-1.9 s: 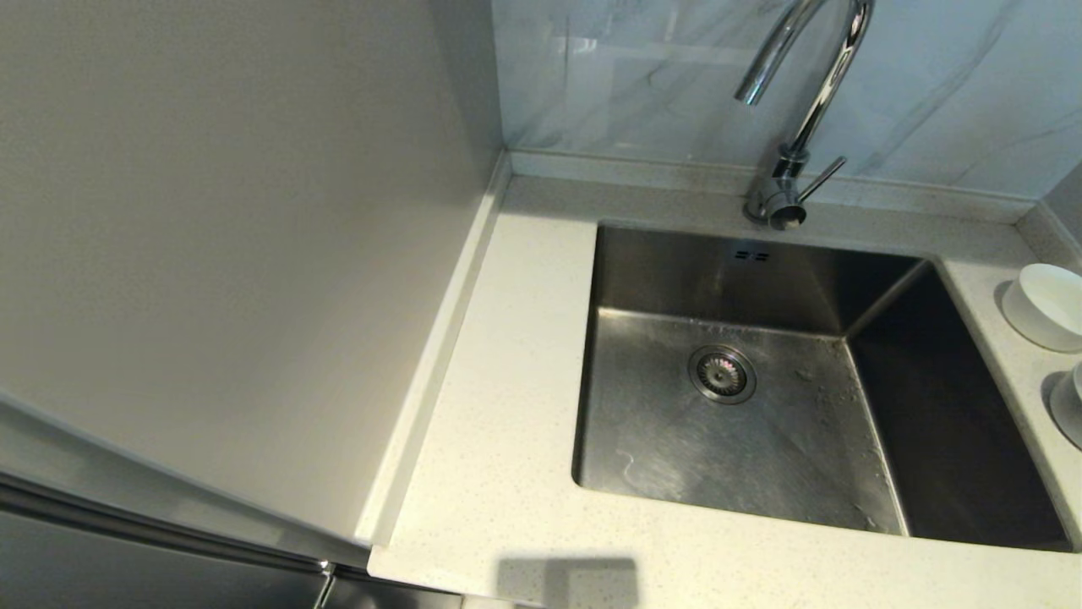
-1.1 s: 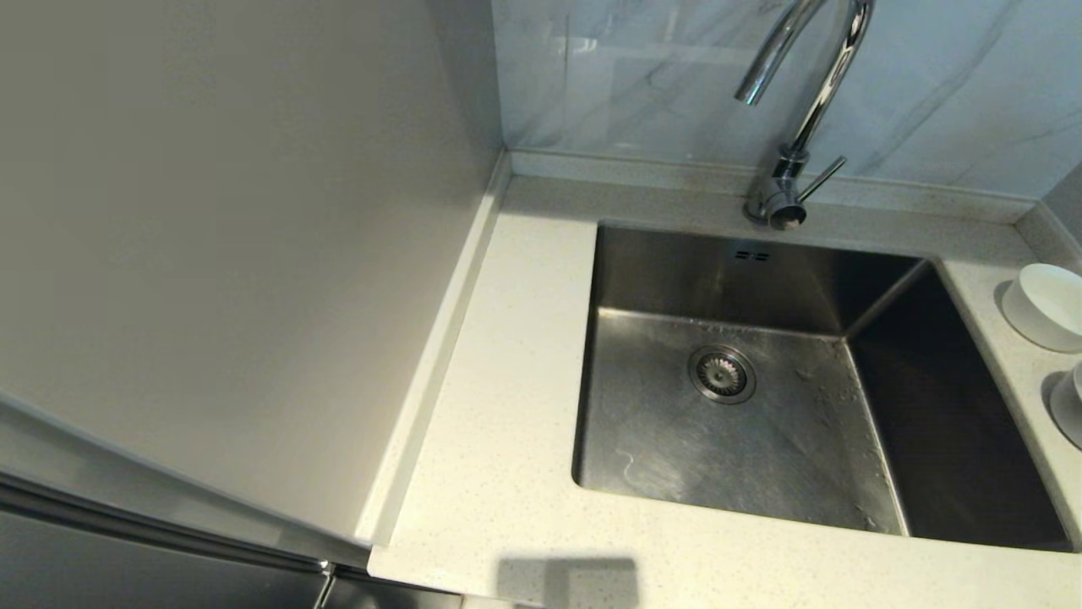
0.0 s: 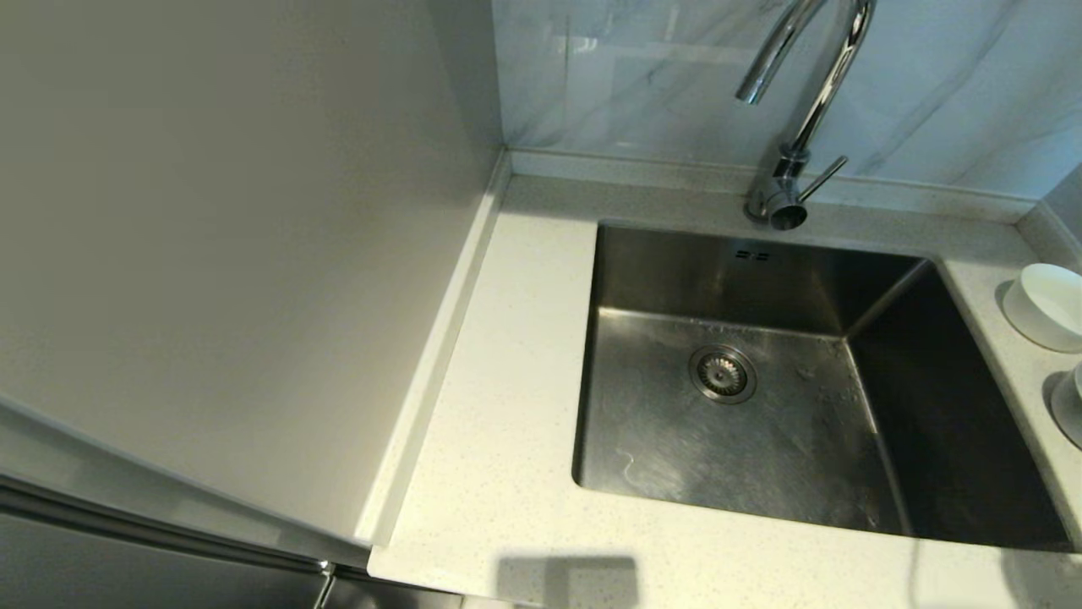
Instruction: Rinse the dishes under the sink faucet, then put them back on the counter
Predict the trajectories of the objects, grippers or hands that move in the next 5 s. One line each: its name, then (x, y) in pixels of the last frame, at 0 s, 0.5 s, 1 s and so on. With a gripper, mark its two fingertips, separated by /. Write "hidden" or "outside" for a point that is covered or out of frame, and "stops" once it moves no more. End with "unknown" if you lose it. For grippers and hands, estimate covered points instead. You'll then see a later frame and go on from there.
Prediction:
white bowl: (1050, 306) (1050, 306) (1050, 306) (1050, 306) (1050, 306) (1044, 294) (1030, 286) (954, 312) (886, 337) (844, 357) (817, 369)
robot's right gripper: outside (1061, 249)/outside (1038, 293)/outside (1017, 315)/outside (1010, 325)/(1070, 314) (1035, 318)/(1037, 318) (998, 290)/(999, 290) (925, 331)/(926, 330) (851, 352)/(852, 352) (804, 381)/(805, 381) (790, 386)/(792, 384)

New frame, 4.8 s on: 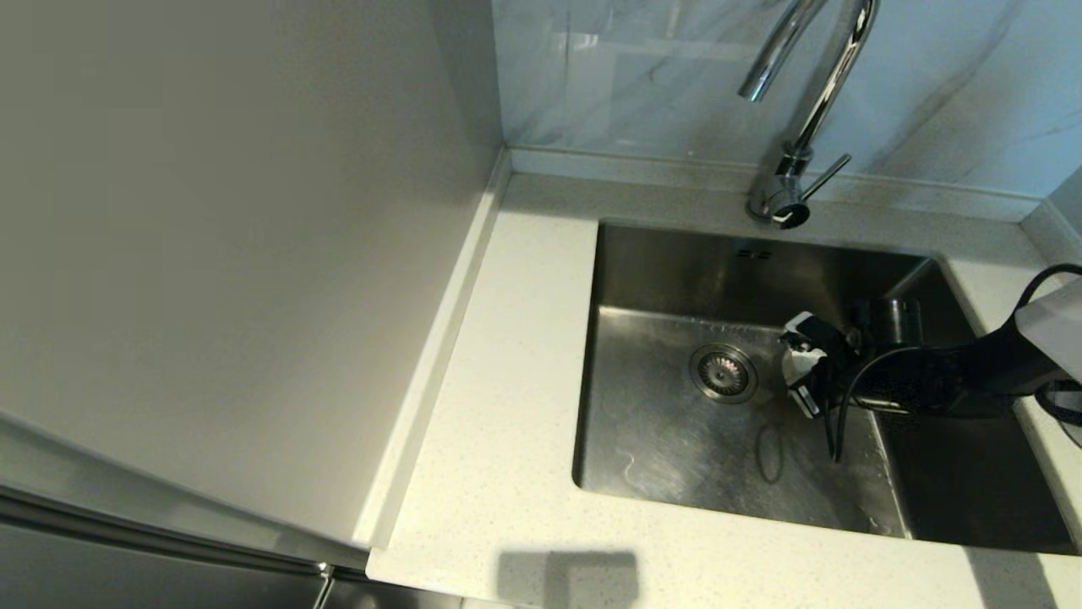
gray bowl: (1079, 408) (1079, 408) (1079, 408) (1079, 408) (1079, 408) (1079, 408) (1079, 408) (1079, 408) (1079, 405) (1069, 375) (961, 346)
robot's right gripper: (795, 385)/(796, 385) (779, 390)/(800, 375) (833, 334)/(881, 309) (1032, 395)/outside (1078, 414)/outside (1069, 443)/outside (1051, 446)/outside (1045, 439)/outside (1063, 434)/outside (1069, 419)/(1071, 418) (950, 378)/(951, 377)

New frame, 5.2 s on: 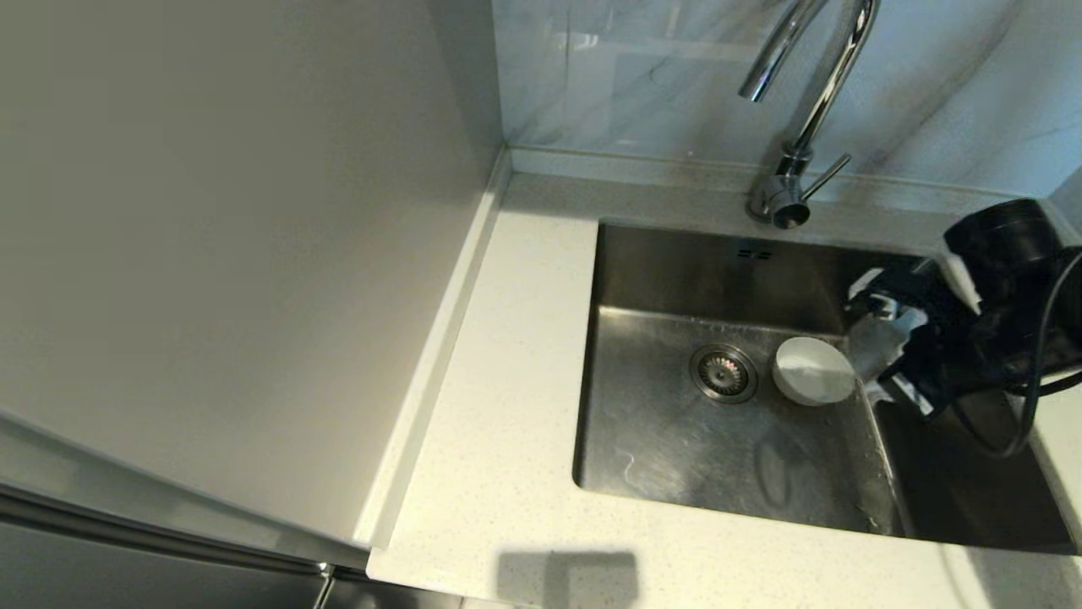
gray bowl: (899, 338) (773, 335) (732, 341) (721, 346) (714, 351) stops
robot's right gripper: (877, 390)/(878, 388) (741, 386)/(743, 384) (704, 376)/(705, 375) (697, 385)/(706, 377) (700, 386)/(731, 359) (822, 325)/(881, 286) outside outside outside outside outside

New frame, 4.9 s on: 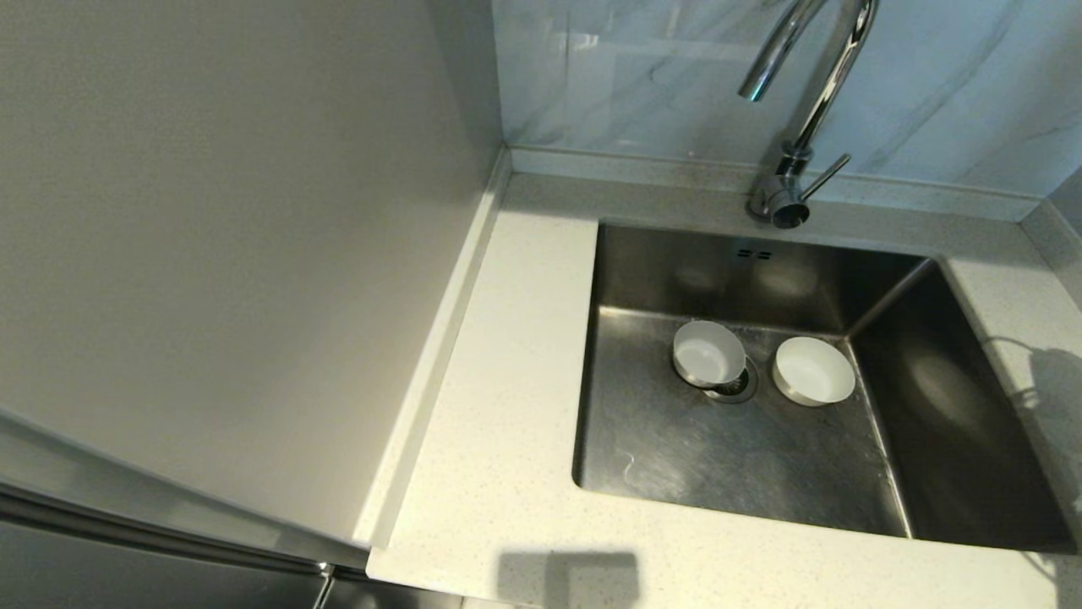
pink bowl: hidden hidden hidden (975, 449) (853, 432) (785, 428) (769, 425) stops
robot's right gripper: outside outside outside (905, 442)/(907, 442) (799, 441)/(801, 440) (742, 441)/(744, 440) (729, 439)/(747, 434) (755, 426)/(805, 414) (834, 310)/(910, 298) (874, 174)/(921, 170) (876, 149)/(878, 149)

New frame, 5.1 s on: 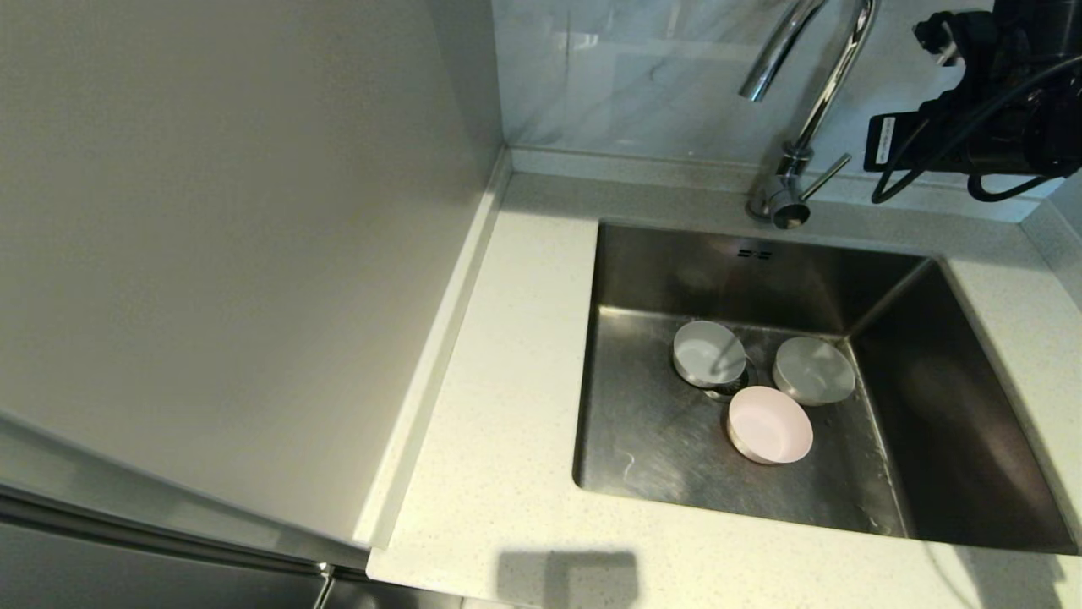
chrome faucet lever: (822, 179) (822, 179) (823, 182) (829, 191) (832, 196) stops
robot's right gripper: (872, 150)/(875, 150) (850, 152)/(852, 152) (832, 147)/(834, 146) (836, 178)/(838, 178) (869, 189)/(871, 189) (867, 182)/(869, 181) (833, 190)/(835, 190) (840, 212)/(842, 211) (833, 184)/(835, 183) (841, 169)/(843, 169) (850, 193)/(851, 192)

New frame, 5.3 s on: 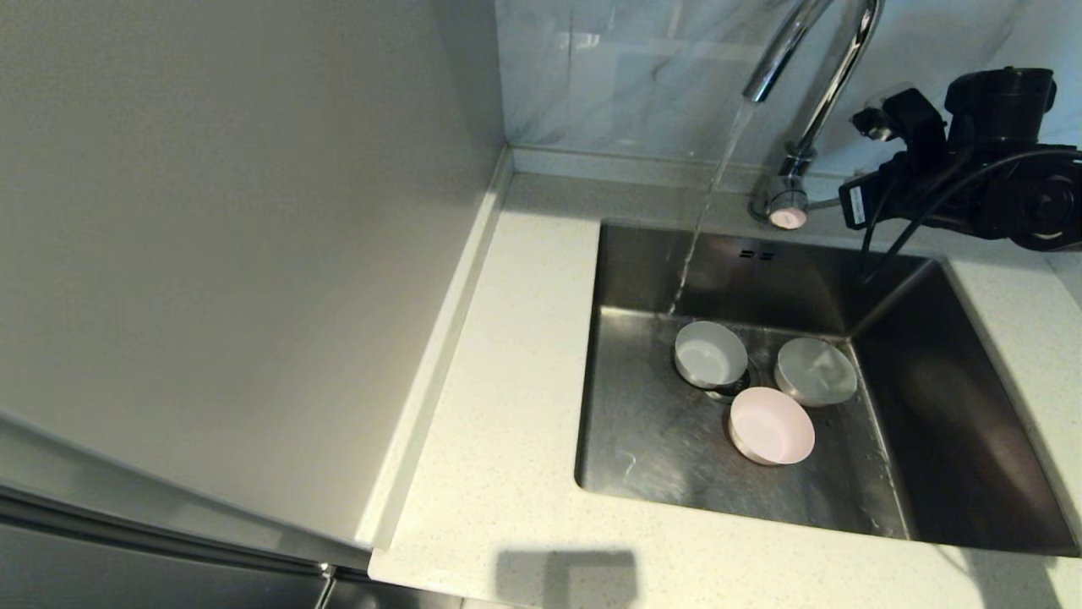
robot's right gripper: (860, 197)/(862, 196) (870, 193)/(872, 192) (959, 125)/(962, 124) (994, 291)/(997, 291) outside outside outside stops

